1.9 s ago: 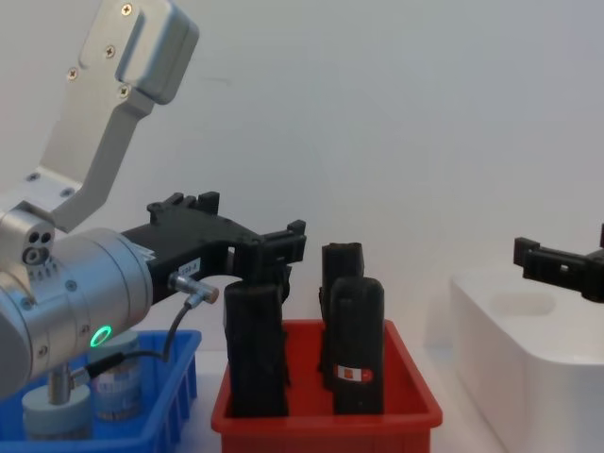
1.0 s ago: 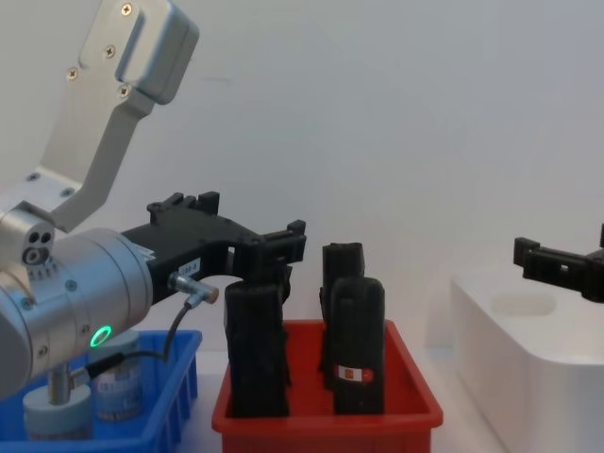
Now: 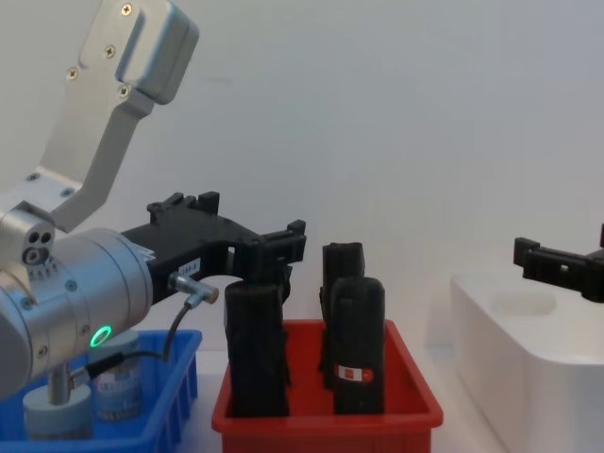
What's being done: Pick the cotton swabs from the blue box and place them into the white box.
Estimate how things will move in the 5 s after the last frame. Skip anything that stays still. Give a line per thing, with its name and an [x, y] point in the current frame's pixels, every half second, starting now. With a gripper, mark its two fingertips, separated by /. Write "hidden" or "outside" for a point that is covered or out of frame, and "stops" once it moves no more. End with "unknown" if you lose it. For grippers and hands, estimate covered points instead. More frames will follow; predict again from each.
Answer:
right gripper: [521, 253]/[602, 236] [521, 253]/[602, 236] [521, 253]/[602, 236] [511, 260]/[593, 242] [486, 277]/[565, 256] [449, 308]/[518, 283] [414, 319]/[476, 291] [379, 327]/[445, 295] [344, 339]/[413, 305] [325, 346]/[389, 315] [323, 347]/[374, 321]

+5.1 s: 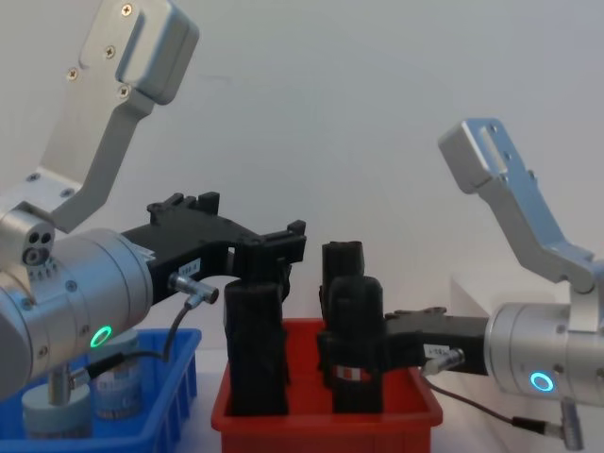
black bag roll with red and white label: [357, 357] [353, 358] [352, 358] [352, 358] [355, 350] [375, 296] [431, 182] [518, 99] [572, 165] [578, 347] hidden
left gripper: [298, 238]/[210, 204] [298, 238]/[210, 204] [298, 238]/[210, 204] [298, 238]/[210, 204] [298, 238]/[210, 204] [298, 238]/[210, 204] [298, 238]/[210, 204] [298, 238]/[210, 204] [298, 238]/[210, 204] [298, 238]/[210, 204] [264, 229]/[176, 193]
right gripper: [324, 346]/[371, 322] [327, 345]/[361, 325] [327, 345]/[361, 325] [327, 345]/[361, 325] [331, 336]/[364, 316] [352, 273]/[385, 258] [413, 149]/[445, 140] [503, 65]/[536, 60] [559, 72]/[595, 68] [563, 110]/[602, 102] [559, 120]/[602, 110]

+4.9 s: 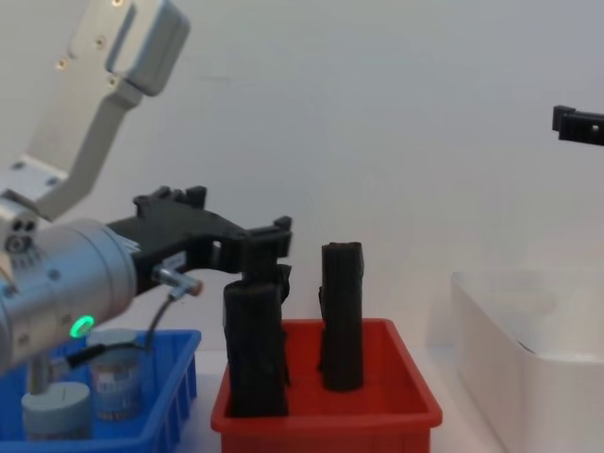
left gripper: [285, 233]/[198, 198] [180, 212]/[90, 175] [107, 225]/[13, 193] [105, 260]/[19, 229] [103, 295]/[25, 265] [104, 329]/[32, 301] [111, 355]/[39, 331] [111, 379]/[39, 357] [103, 400]/[31, 376] [95, 412]/[38, 393] [90, 415]/[48, 399]

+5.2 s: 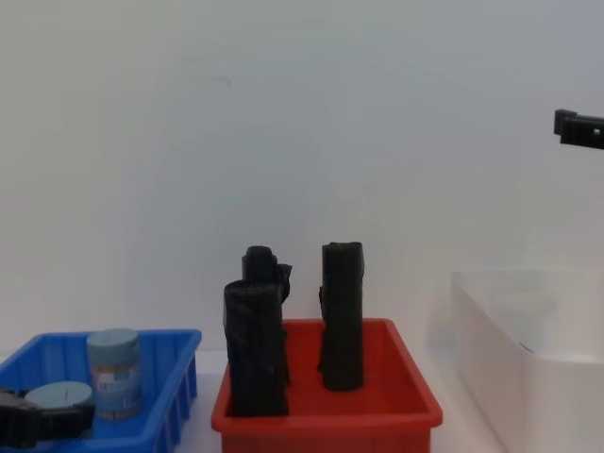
cotton swab jar with blue lid: [60, 427] [73, 398] [110, 300] [155, 186] [230, 63] [305, 2] [339, 3] [363, 24] [379, 57] [388, 72] [395, 81]
left gripper: [89, 415]/[49, 400] [99, 385]/[57, 369] [134, 281]/[89, 265] [177, 164]/[129, 146] [252, 49]/[202, 37] [327, 0]/[278, 0] [362, 0]/[312, 0] [387, 9]/[338, 8] [405, 24]/[358, 21] [415, 37]/[368, 33] [422, 50]/[375, 44]
right gripper: [560, 124]/[602, 113] [560, 124]/[602, 113] [536, 116]/[602, 100] [492, 112]/[569, 90] [418, 131]/[487, 98] [370, 163]/[432, 118] [358, 175]/[421, 125] [355, 175]/[419, 124] [357, 166]/[423, 117] [359, 158]/[419, 114] [361, 151]/[413, 112]

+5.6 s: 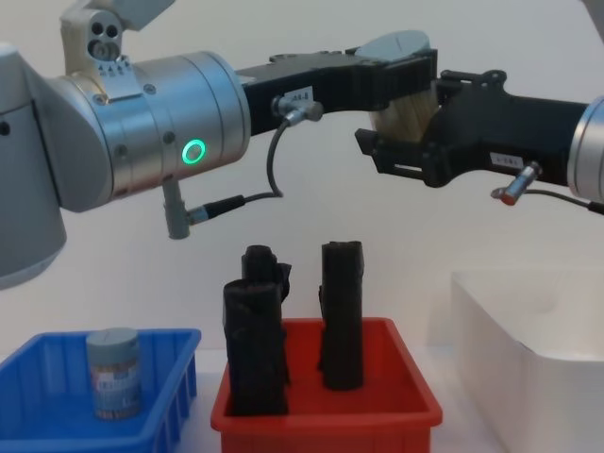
cotton swab jar with blue lid: [403, 93] [422, 98] [438, 103] hidden hidden hidden [564, 213] [533, 178] [531, 169] hidden hidden
left gripper: [431, 65]/[384, 58] [439, 68]/[365, 58] [445, 70]/[349, 59] stops
right gripper: [362, 142]/[406, 109] [383, 146]/[425, 115] [416, 158]/[454, 128] [502, 198]/[522, 176] [587, 237]/[590, 223] [569, 243]/[587, 228] [526, 241]/[566, 224] [496, 207]/[536, 187] [496, 199]/[536, 178] [503, 208]/[555, 178] [503, 212]/[564, 177]

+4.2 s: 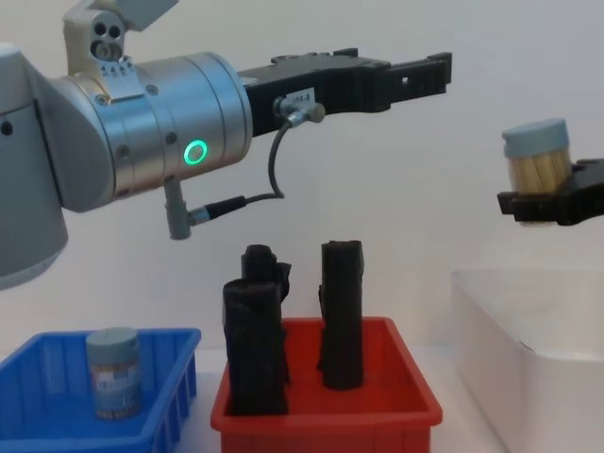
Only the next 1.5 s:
right gripper: [504, 203]/[544, 181] [503, 211]/[563, 176] stops

